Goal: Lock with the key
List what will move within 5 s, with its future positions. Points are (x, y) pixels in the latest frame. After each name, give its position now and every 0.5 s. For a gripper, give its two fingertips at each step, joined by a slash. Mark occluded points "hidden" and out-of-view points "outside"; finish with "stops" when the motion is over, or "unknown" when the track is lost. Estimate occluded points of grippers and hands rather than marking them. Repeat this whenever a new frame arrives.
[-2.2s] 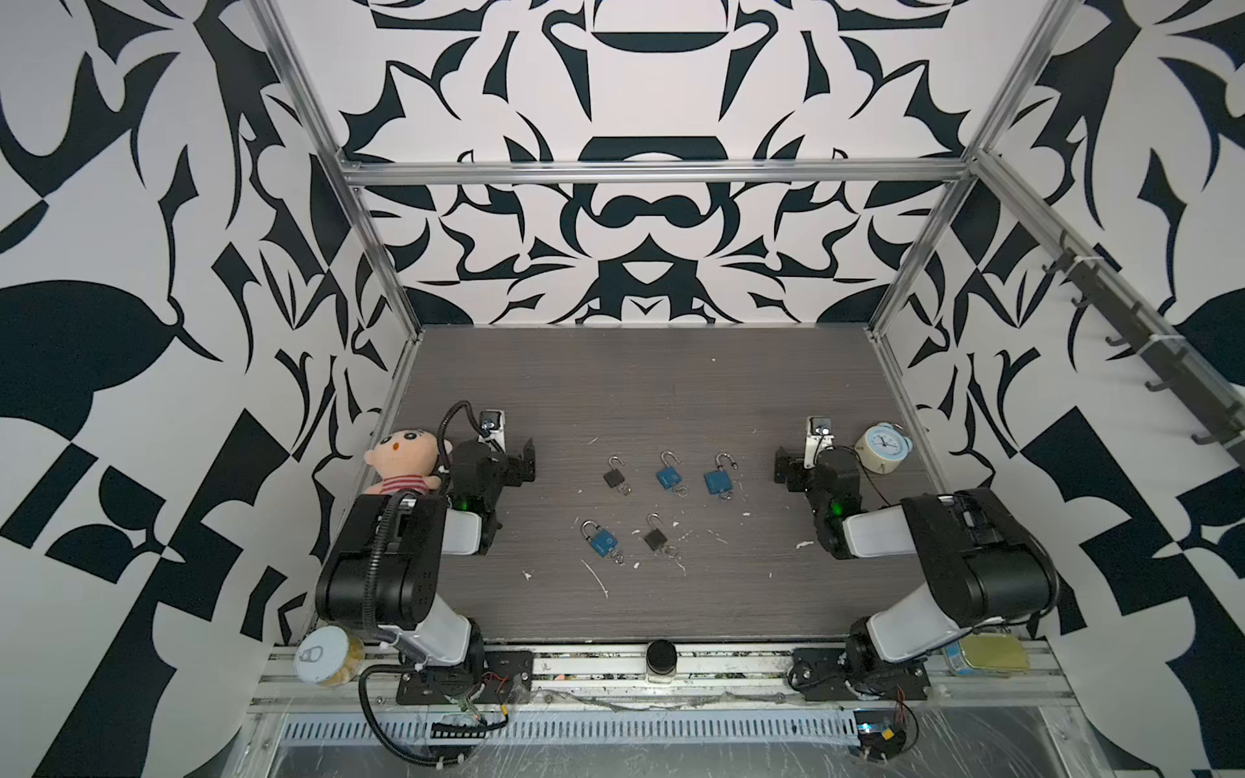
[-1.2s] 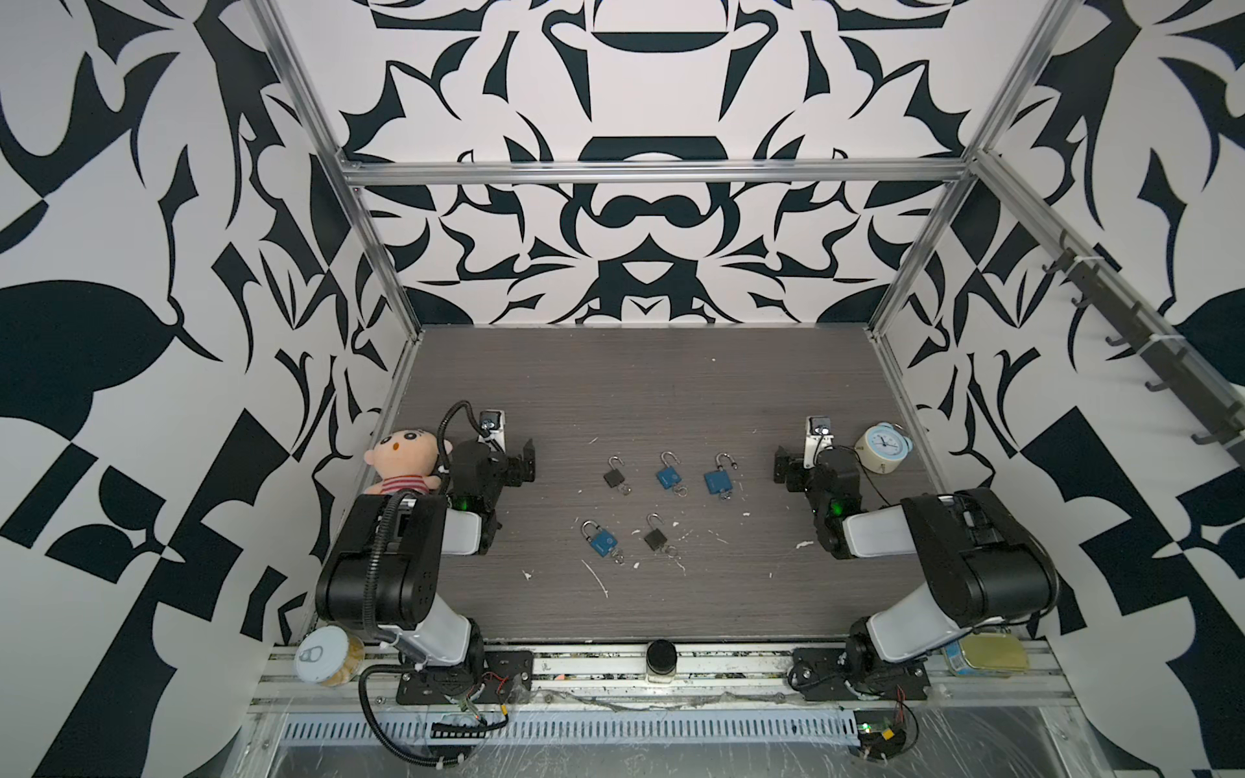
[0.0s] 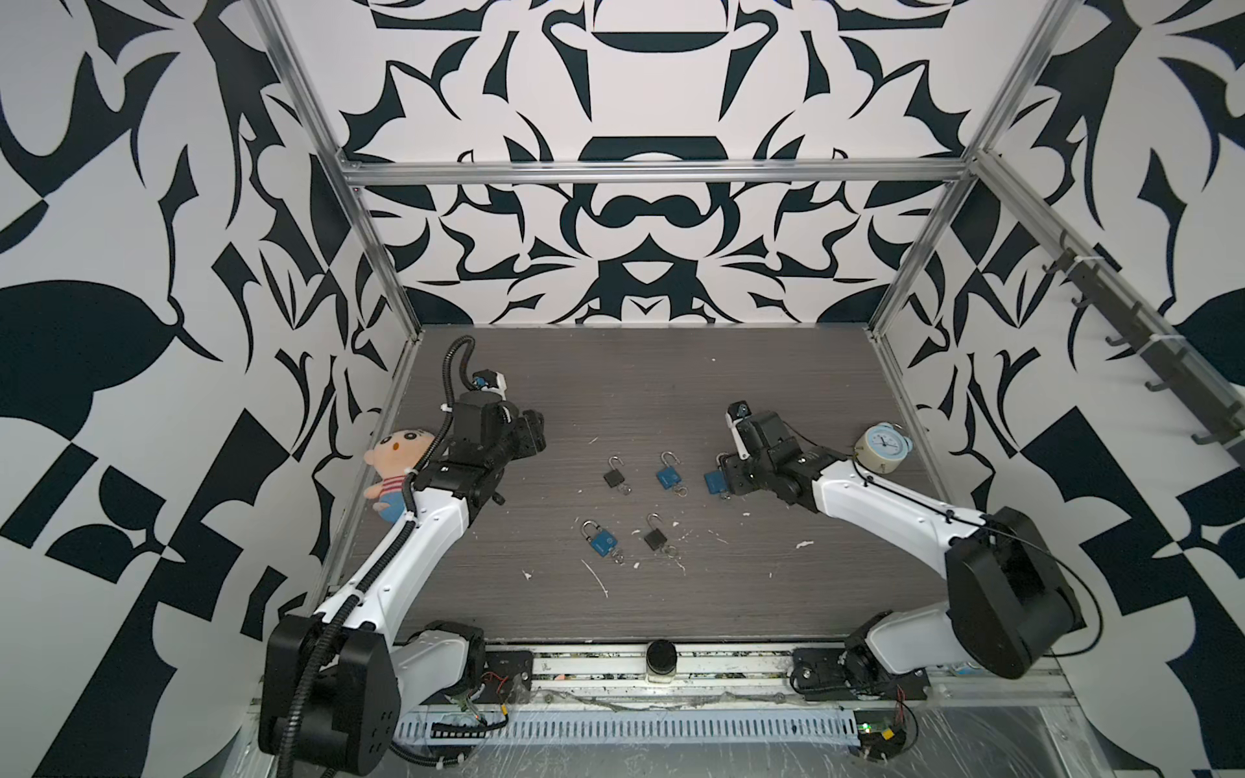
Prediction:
large blue padlock: (720, 477) hidden hidden hidden hidden (694, 466) hidden hidden hidden hidden hidden
robot's left gripper: (508, 424)/(540, 416) (515, 431)/(545, 424) (516, 431)/(545, 425) (517, 431)/(544, 425) (569, 431)/(593, 431) (647, 456)/(661, 455) (675, 459)/(689, 455) (688, 452)/(700, 447) (695, 453)/(703, 449) (704, 452)/(706, 451) (692, 446)/(694, 445)
robot's right gripper: (725, 469)/(755, 459) (708, 484)/(734, 476) (704, 486)/(729, 479) (706, 484)/(725, 477) (697, 468)/(716, 459) (686, 475)/(704, 461) (685, 481)/(703, 467) stops

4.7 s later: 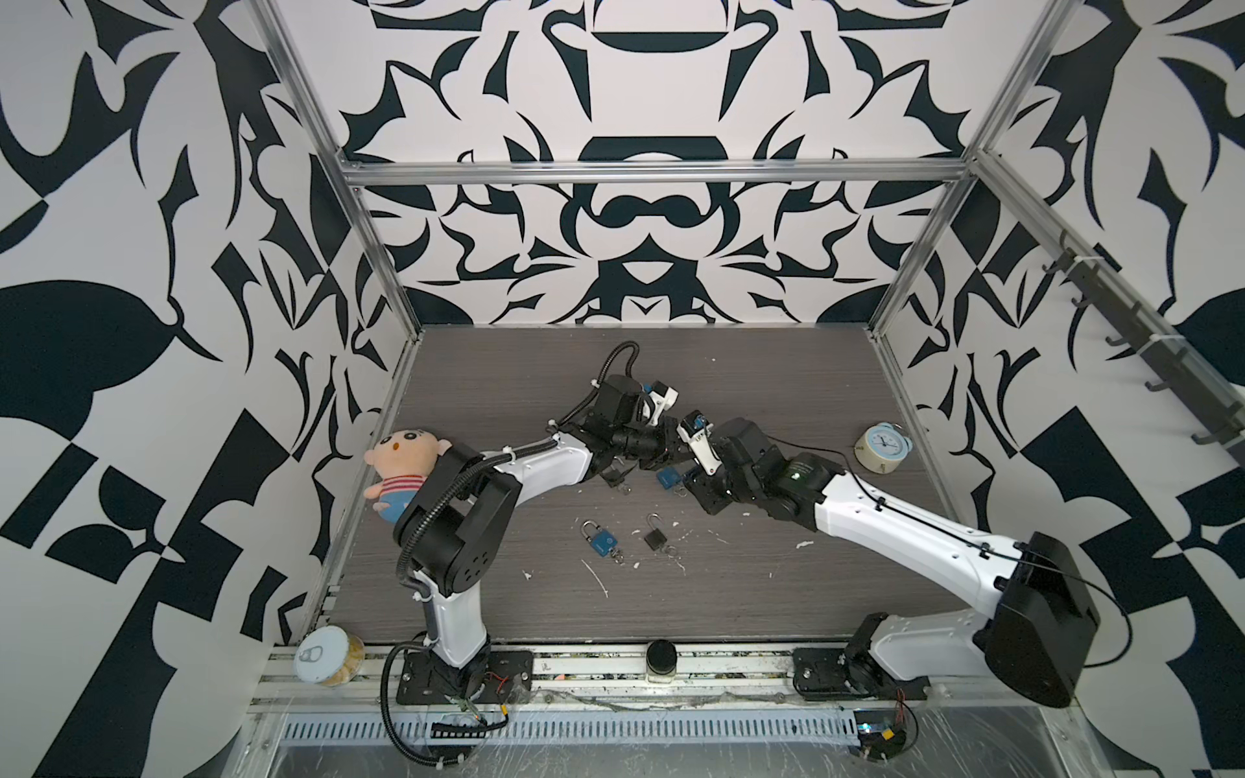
large blue padlock: hidden (687, 447) (685, 451) (697, 451) (697, 452) (695, 453) (690, 469) (681, 480) (676, 474) stops
small silver key: hidden (698, 463) (697, 468) hidden hidden hidden hidden hidden (696, 492) stops
robot's left gripper: (704, 451)/(706, 450) (683, 431)/(684, 430) (685, 429)/(687, 427) (698, 430)/(699, 428) (700, 429)/(702, 427) (699, 427)/(701, 425) (659, 403)/(673, 401) (663, 447)/(673, 449) stops
robot's right gripper: (684, 483)/(702, 470) (687, 478)/(712, 462) (709, 467)/(729, 457) (697, 467)/(713, 458) (697, 460)/(707, 454) (697, 459)/(701, 456) (697, 483)/(700, 480) (689, 490)/(691, 488) (685, 484)/(687, 483) stops

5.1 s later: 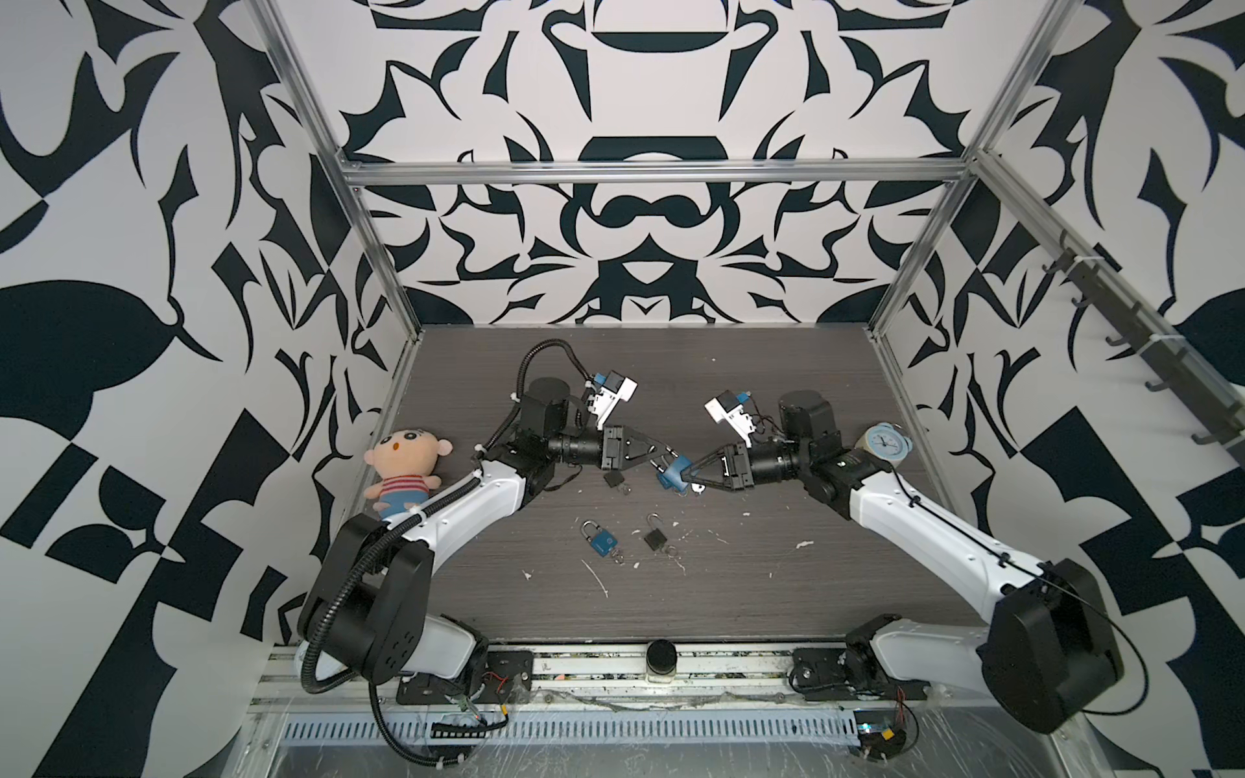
robot's right gripper: (681, 475)/(683, 476) (682, 471)/(683, 472) (684, 468)/(684, 469) (684, 467)/(685, 469) (689, 463)/(690, 464) (689, 458)/(690, 460) (689, 460)/(689, 462) (691, 466)/(692, 468) (691, 468)/(692, 469) (695, 439)/(700, 441) (697, 449)/(701, 452)

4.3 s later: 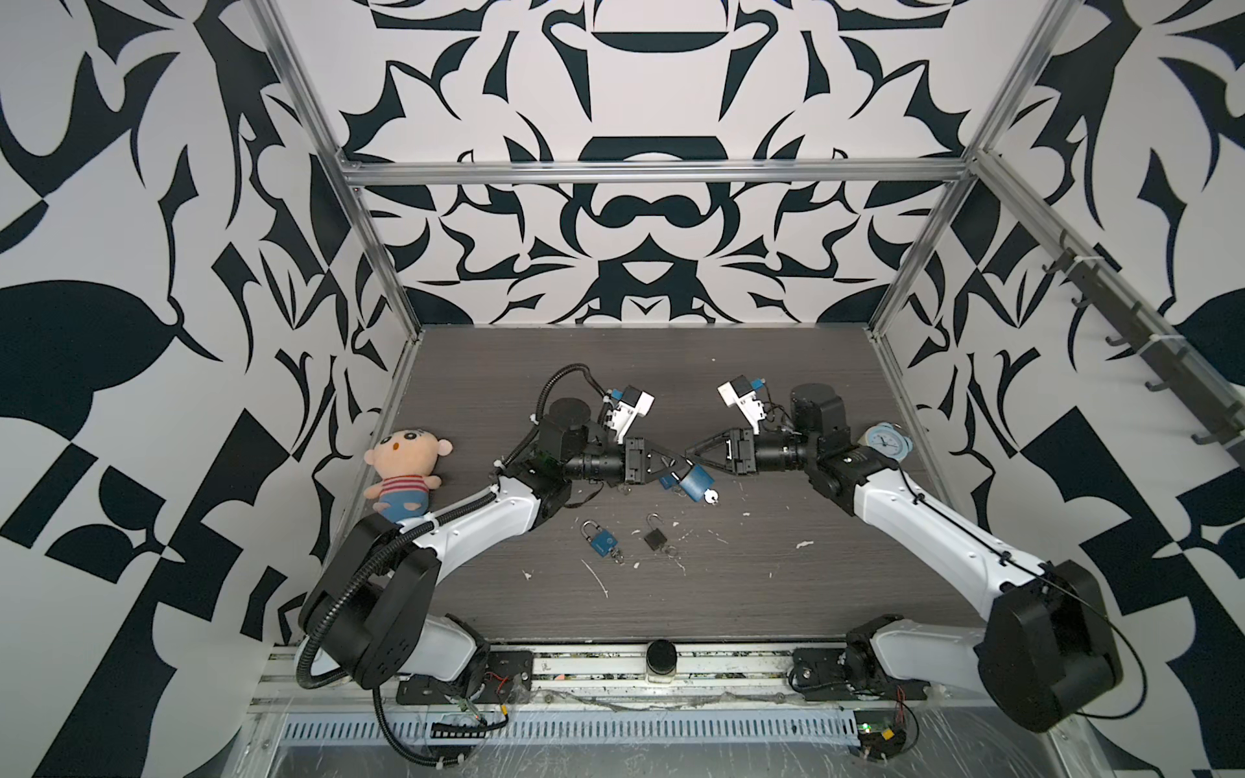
large blue padlock: (693, 480) (686, 467) (680, 454) (674, 443) (670, 441) (666, 439) (649, 433) (662, 449) (715, 463) (753, 461) (757, 469)
small silver key: (710, 496) (704, 483) (699, 470) (694, 459) (690, 457) (688, 455) (700, 449) (731, 435) (780, 426) (802, 428) (800, 432)
robot's left gripper: (683, 461)/(684, 460) (667, 447)/(668, 446) (666, 432)/(667, 431) (663, 428)/(665, 427) (659, 423)/(661, 423) (651, 422)/(652, 422) (627, 406)/(628, 406) (649, 430)/(650, 429) (715, 445)/(717, 445) (754, 443)/(756, 442) (756, 454)/(758, 454)
robot's right gripper: (687, 453)/(692, 455) (697, 446)/(701, 448) (694, 453)/(696, 455) (689, 456)/(690, 457) (689, 455)/(689, 456) (687, 452)/(687, 453) (694, 456)/(694, 456) (735, 435)/(735, 435) (800, 429)/(800, 430) stops

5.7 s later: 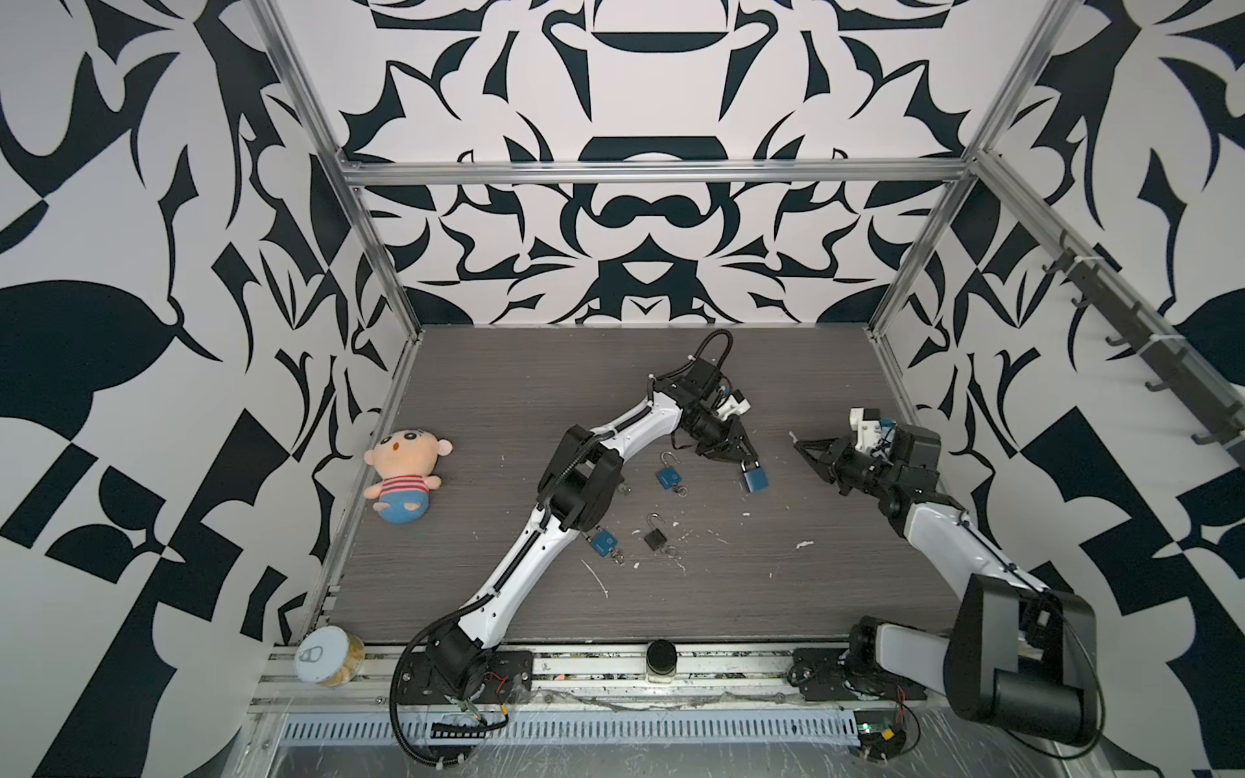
small silver key: (792, 438) (780, 449) (774, 457) (765, 463) hidden hidden hidden hidden hidden hidden hidden
robot's left gripper: (751, 461)/(758, 459) (724, 445)/(737, 440) (709, 407)/(722, 405) (685, 422)/(697, 419) (685, 418)/(697, 415) (685, 418)/(697, 415) (675, 422)/(687, 419) (628, 457)/(642, 454) (586, 465)/(600, 459) stops
robot's right gripper: (796, 445)/(797, 445) (785, 455)/(785, 455) (777, 465)/(777, 465) (768, 465)/(769, 465) (764, 471)/(766, 472) (763, 471)/(770, 476) (763, 467)/(772, 471) (718, 474)/(728, 474) (683, 485)/(698, 480) (666, 481)/(686, 474) (660, 478)/(680, 471)

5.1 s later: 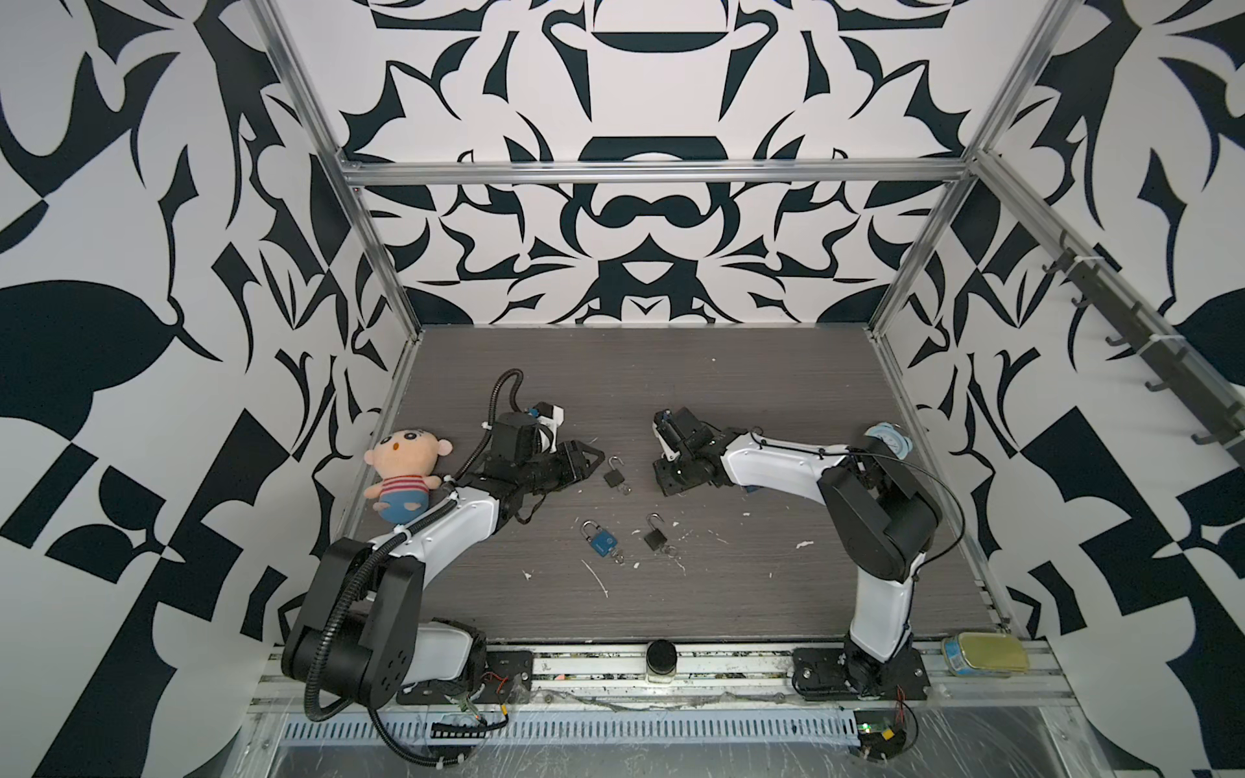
robot's left gripper: (590, 461)/(603, 455) (589, 458)/(602, 451) (589, 463)/(602, 457) (636, 465)/(648, 462) (656, 465)/(667, 462) (672, 459)/(681, 457) (677, 463)/(683, 461) (682, 461)/(684, 460) (680, 459)/(681, 458) (675, 446)/(676, 445) (663, 447)/(665, 446)
robot's right gripper: (659, 480)/(679, 473) (661, 480)/(675, 474) (664, 478)/(678, 471) (667, 480)/(682, 473) (668, 487)/(682, 479) (665, 491)/(679, 483) (665, 491)/(679, 483) (666, 491)/(680, 483) (661, 488)/(682, 476) (678, 478)/(702, 466) (699, 480)/(717, 471)

